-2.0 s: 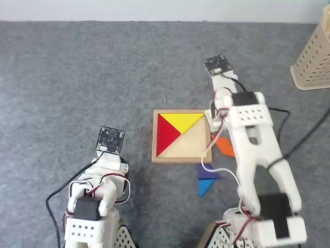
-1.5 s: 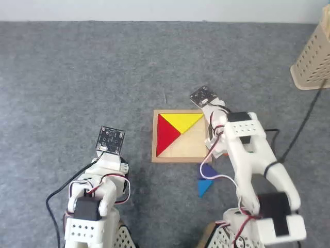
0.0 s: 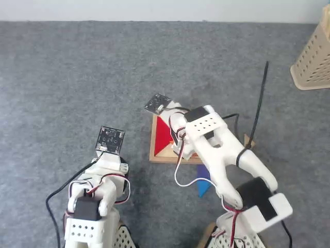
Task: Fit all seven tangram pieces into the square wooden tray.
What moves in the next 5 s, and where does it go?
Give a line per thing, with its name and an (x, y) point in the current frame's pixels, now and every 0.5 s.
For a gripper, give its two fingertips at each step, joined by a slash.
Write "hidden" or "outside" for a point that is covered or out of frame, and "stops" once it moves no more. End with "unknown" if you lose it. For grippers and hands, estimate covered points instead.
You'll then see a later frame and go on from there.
orange parallelogram: (184, 148) (182, 149) (179, 150) (178, 151) (177, 151) (174, 152) (172, 152) stops
right gripper: (181, 152)/(191, 143) (180, 150)/(189, 141) (178, 148)/(188, 139) (177, 144)/(185, 136) (172, 147)/(180, 140) (174, 151)/(181, 144) (168, 153)/(175, 147) (199, 143)/(206, 138) (246, 147)/(256, 145) (245, 144)/(256, 141) (244, 140)/(257, 137)

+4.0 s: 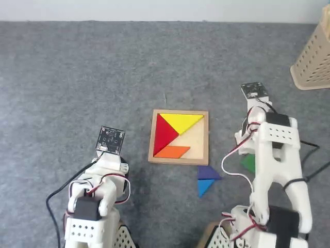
green square: (254, 162) (254, 162) (254, 162) (255, 163) (256, 163) (257, 164) (257, 164) hidden hidden (259, 164) (260, 164)
right gripper: (246, 147)/(256, 145) (245, 144)/(256, 141) (244, 140)/(257, 137) (246, 135)/(258, 132) (247, 129)/(259, 127) (248, 125)/(260, 123) (250, 122)/(262, 121) (241, 124)/(253, 122) (232, 127)/(244, 123) (235, 144)/(245, 137) (237, 148)/(248, 141)

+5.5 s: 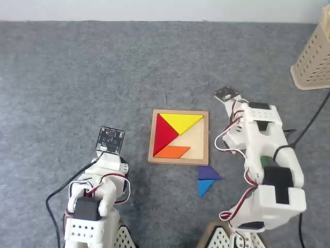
small tan triangle: hidden (223, 132) hidden hidden hidden hidden hidden (180, 141) stops
right gripper: (237, 146)/(246, 139) (218, 132)/(227, 125) (196, 140)/(201, 130) (181, 145)/(185, 134) (181, 145)/(184, 134) (182, 144)/(186, 133) (183, 143)/(187, 132) (184, 139)/(190, 132) (194, 139)/(200, 134) (185, 141)/(191, 135) (192, 142)/(197, 136)

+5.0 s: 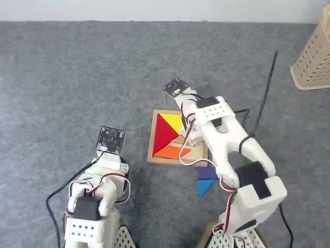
square wooden tray: (179, 137) (174, 141) (174, 141) (174, 141) (174, 141) (174, 141) (171, 140) (166, 139) stops
large red triangle: (163, 135) (158, 135) (158, 135) (158, 135) (158, 135) (158, 135) (156, 135) (151, 136) stops
large yellow triangle: (181, 121) (178, 126) (178, 126) (178, 126) (178, 126) (178, 126) (176, 124) (168, 123) stops
orange parallelogram: (172, 152) (163, 154) (163, 154) (163, 154) (163, 154) (163, 154) (161, 154) (158, 154) stops
small tan triangle: (180, 141) (170, 146) (170, 146) (170, 146) (170, 146) (170, 146) (168, 145) (164, 144) stops
right gripper: (192, 142)/(197, 136) (176, 147)/(182, 142) (195, 142)/(201, 138) (214, 137)/(220, 134) (214, 144)/(221, 140) (210, 153)/(217, 149) (204, 145)/(210, 141) (196, 135)/(203, 131) (244, 144)/(252, 143) (254, 155)/(266, 151) (253, 166)/(267, 156)

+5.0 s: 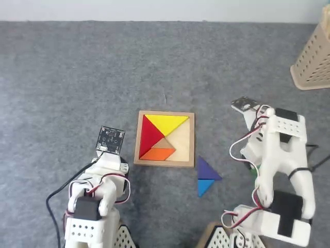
green square: (259, 165) (245, 155) (230, 145) (197, 139) (178, 136) stops
right gripper: (253, 166)/(267, 156) (237, 156)/(251, 146) (221, 146)/(235, 135) (189, 141)/(202, 130) (171, 139)/(184, 128) (169, 140)/(183, 129) (177, 136)/(191, 126) (189, 139)/(203, 130) (195, 159)/(209, 148) (202, 178)/(216, 166) (213, 169)/(226, 159)

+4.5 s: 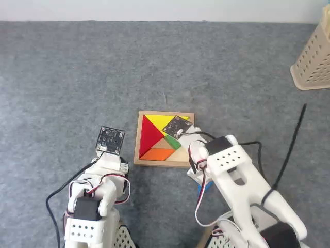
purple triangle: hidden hidden (231, 161) (231, 160) (230, 161) (216, 154) (199, 144) hidden (180, 139) (189, 138) (190, 137)
right gripper: (202, 178)/(216, 166) (213, 169)/(226, 159) (223, 160)/(235, 153) (223, 159)/(236, 152) (221, 160)/(235, 153) (208, 153)/(221, 147) (191, 143)/(204, 138) (174, 135)/(188, 135) (169, 135)/(182, 139) (181, 132)/(195, 134) (195, 127)/(210, 122)

